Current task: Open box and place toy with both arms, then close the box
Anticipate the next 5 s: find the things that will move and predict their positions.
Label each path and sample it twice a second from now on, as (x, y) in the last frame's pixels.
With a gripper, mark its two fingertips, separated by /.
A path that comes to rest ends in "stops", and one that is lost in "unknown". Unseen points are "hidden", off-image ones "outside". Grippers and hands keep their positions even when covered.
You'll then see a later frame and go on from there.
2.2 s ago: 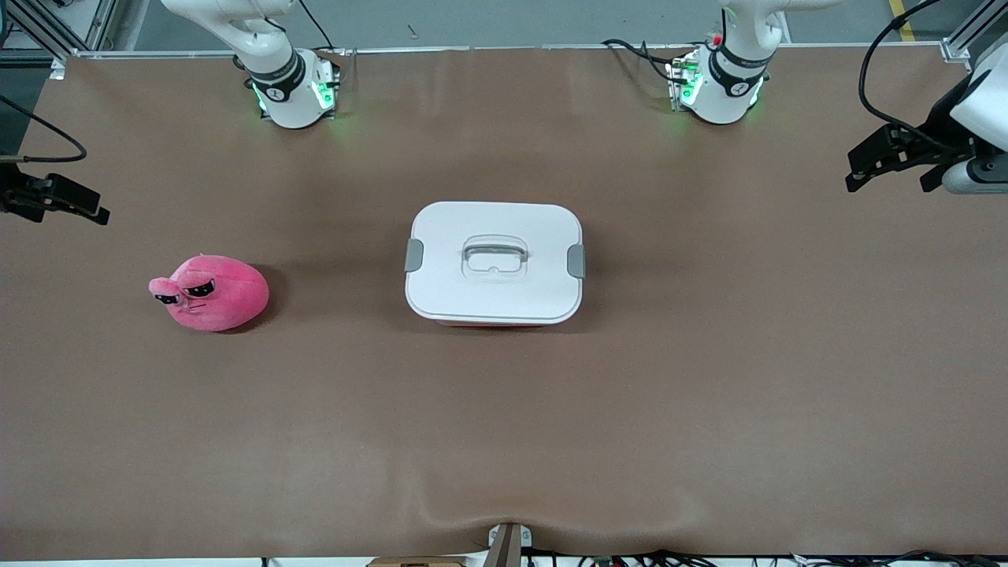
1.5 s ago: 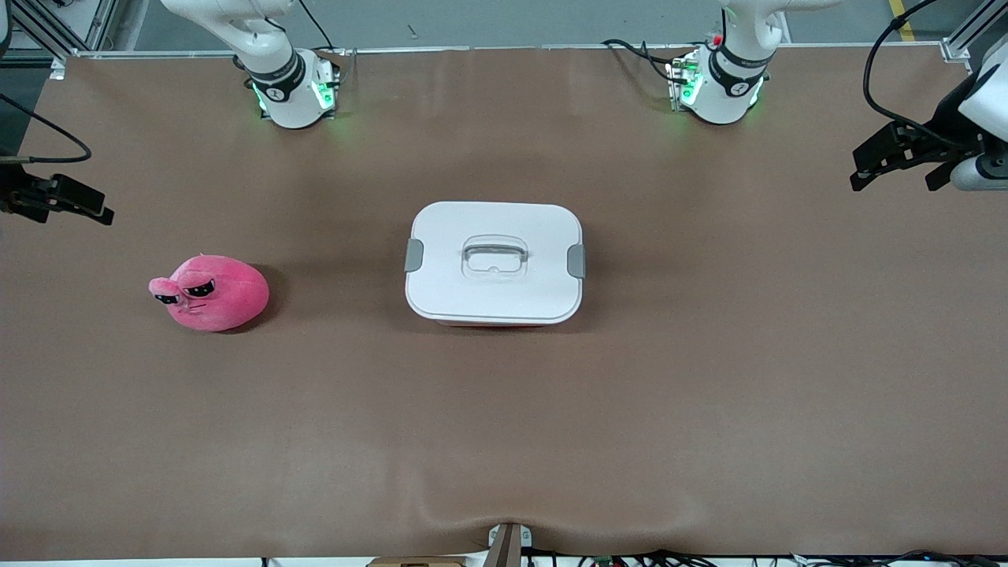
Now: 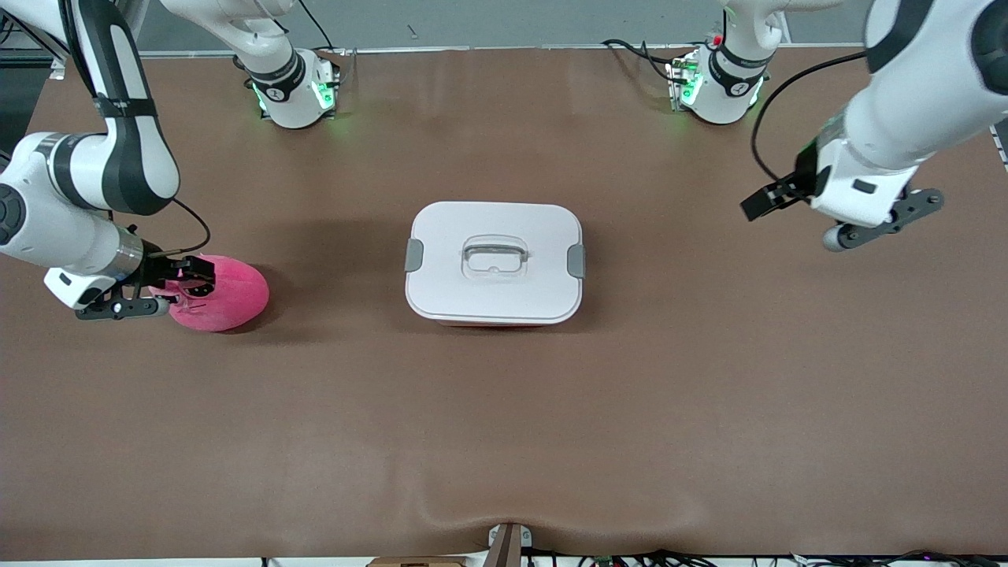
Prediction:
pink plush toy: (213, 293) (213, 293) (214, 293) (221, 299) (229, 300) (224, 290) (217, 282) (246, 268) (262, 269) (276, 275) (321, 271)
white box lid with grey handle: (495, 261) (495, 261) (495, 261) (495, 261) (495, 261) (495, 261) (495, 261) (495, 261) (493, 261) (526, 260) (605, 261)
robot's left gripper: (751, 214)/(805, 190) (661, 224)/(698, 185) (577, 233)/(601, 191) (527, 256)/(539, 214) (511, 263)/(517, 225) (507, 264)/(511, 230) (501, 269)/(504, 239) (498, 262)/(499, 244) (497, 256)/(497, 253) (500, 242)/(500, 239) (598, 251)/(599, 248)
robot's right gripper: (166, 285)/(212, 280) (175, 282)/(215, 277) (196, 279)/(203, 278) (191, 278)/(195, 278) (185, 276)/(188, 275) (187, 261)/(190, 260) (178, 252)/(181, 250) (208, 244)/(210, 241) (227, 241)/(229, 238) (238, 240)/(239, 237) (290, 238)/(291, 235)

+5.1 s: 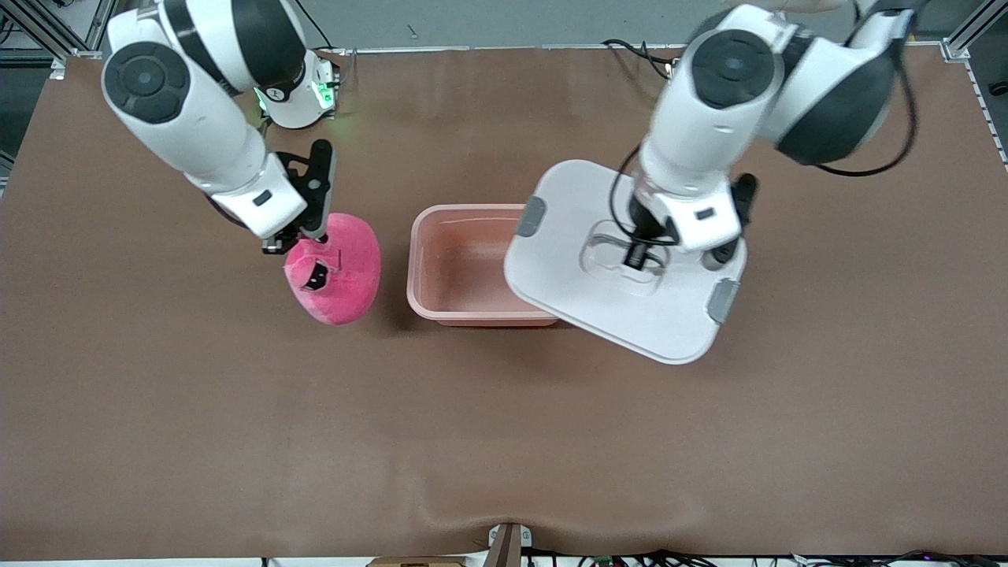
pink plush toy: (332, 269) (400, 246) (417, 246) (431, 247) (443, 256) (488, 270) (509, 276) (509, 276) hidden hidden hidden
white box lid with grey handle: (625, 261) (703, 269) (724, 256) (740, 246) (741, 245) (742, 243) (695, 232) (602, 232) (528, 254) (502, 271) (493, 268)
robot's left gripper: (630, 256)/(632, 253) (718, 270)/(720, 267) (759, 260)/(762, 257) (754, 250)/(757, 248) (757, 249)/(761, 247) (758, 248)/(761, 246) (722, 238)/(725, 236) (603, 232)/(604, 229) (527, 252)/(528, 249) (504, 264)/(504, 261) (497, 263)/(497, 261)
robot's right gripper: (304, 235)/(304, 232) (376, 209)/(376, 206) (403, 205)/(403, 202) (414, 213)/(413, 210) (418, 219)/(417, 216) (417, 234)/(411, 198) (344, 255)/(347, 204) (230, 279)/(252, 226) (100, 287)/(146, 240) (68, 249)/(133, 224) (58, 229)/(118, 227)

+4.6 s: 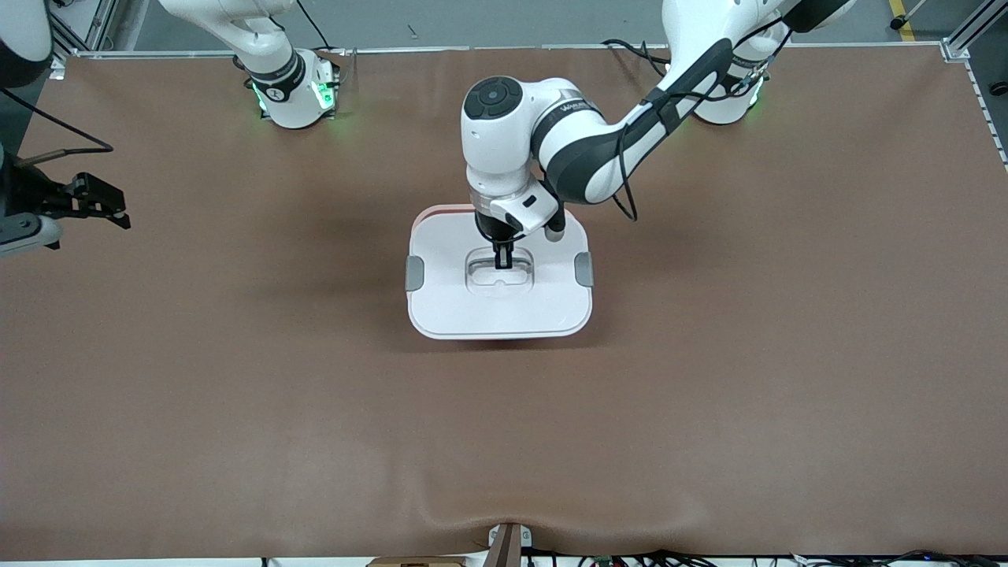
robot's left gripper: (504, 267)/(504, 264) (494, 259)/(494, 257) (495, 256)/(496, 254) (497, 255)/(497, 252) (498, 253)/(498, 250) (498, 250)/(499, 247) (501, 251)/(502, 242) (511, 268)/(516, 230) (575, 274)/(588, 227) (668, 280)/(694, 233) (726, 274)/(772, 239)
robot's right gripper: (63, 244)/(128, 226) (59, 226)/(116, 225) (57, 223)/(116, 222) (59, 224)/(120, 222) (55, 224)/(117, 221) stops

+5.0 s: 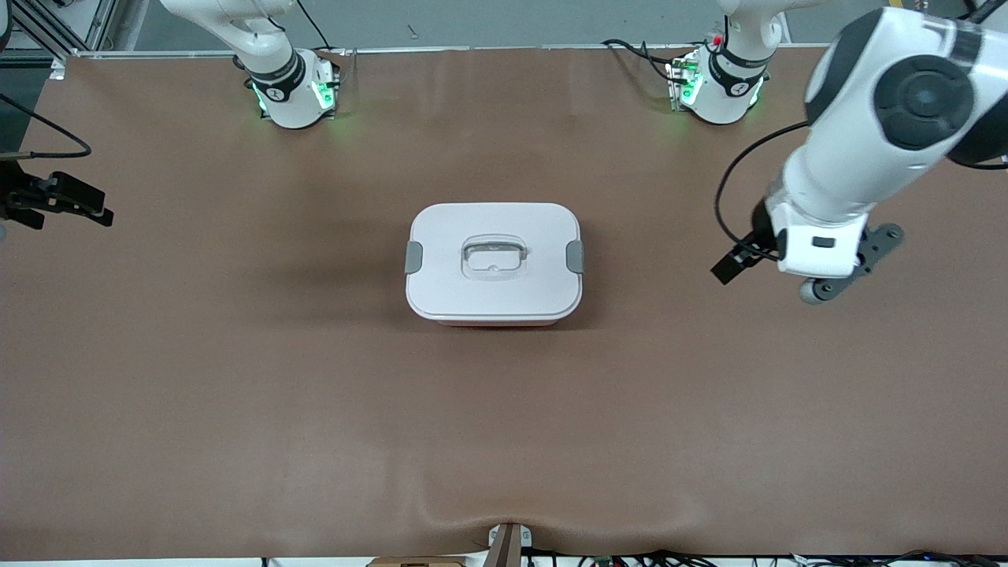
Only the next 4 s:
robot's left gripper: (724, 274)/(769, 238) (809, 258)/(870, 239) (849, 203)/(913, 191) (827, 168)/(893, 161) (835, 162)/(902, 159) (844, 157)/(913, 157) (855, 159)/(924, 160) stops

